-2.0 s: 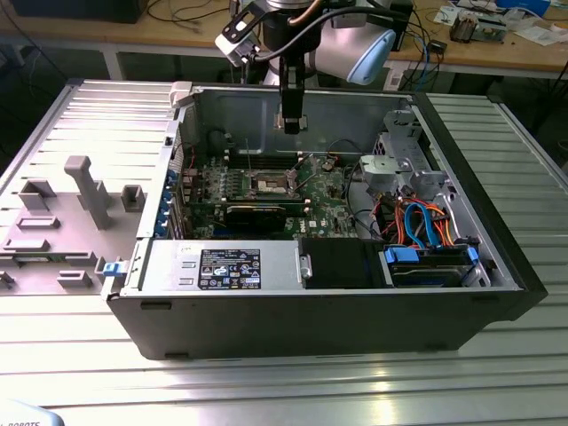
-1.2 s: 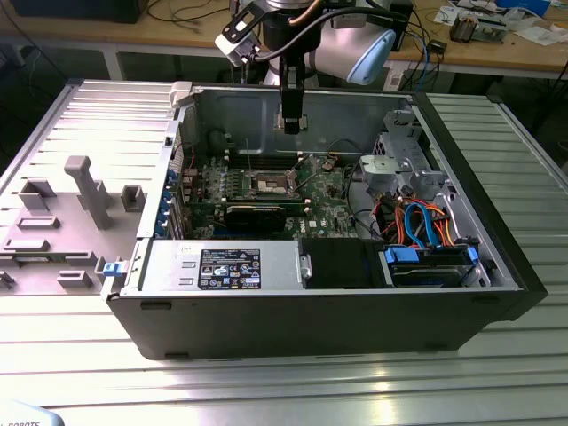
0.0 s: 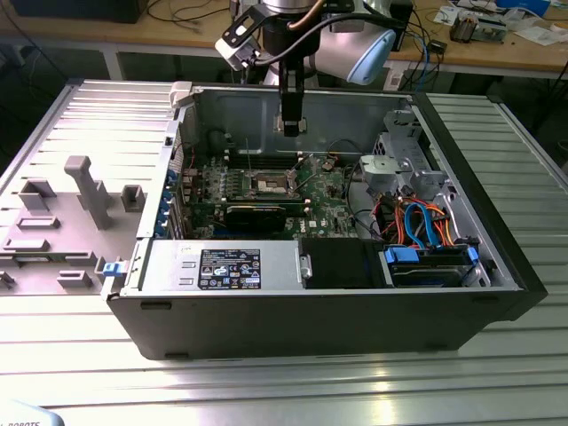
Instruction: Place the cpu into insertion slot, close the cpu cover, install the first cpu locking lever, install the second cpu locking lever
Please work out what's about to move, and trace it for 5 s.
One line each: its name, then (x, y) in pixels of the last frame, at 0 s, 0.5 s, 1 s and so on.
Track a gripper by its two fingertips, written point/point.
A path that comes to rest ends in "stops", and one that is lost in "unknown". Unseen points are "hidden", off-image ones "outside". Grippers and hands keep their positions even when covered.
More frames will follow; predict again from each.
silver square CPU: (291, 124) (289, 126) (288, 128) (288, 128) (288, 128) (286, 130) (282, 134) (281, 138) (279, 143) (279, 147) (278, 151)
gripper: (291, 136)/(290, 119) (290, 139)/(288, 121) (289, 139)/(288, 122) (289, 139)/(287, 122) (289, 139)/(287, 122) (286, 141)/(285, 123) (283, 145)/(282, 128) (282, 150)/(281, 133) (280, 154)/(279, 136) (280, 157)/(278, 140) (279, 162)/(278, 145)

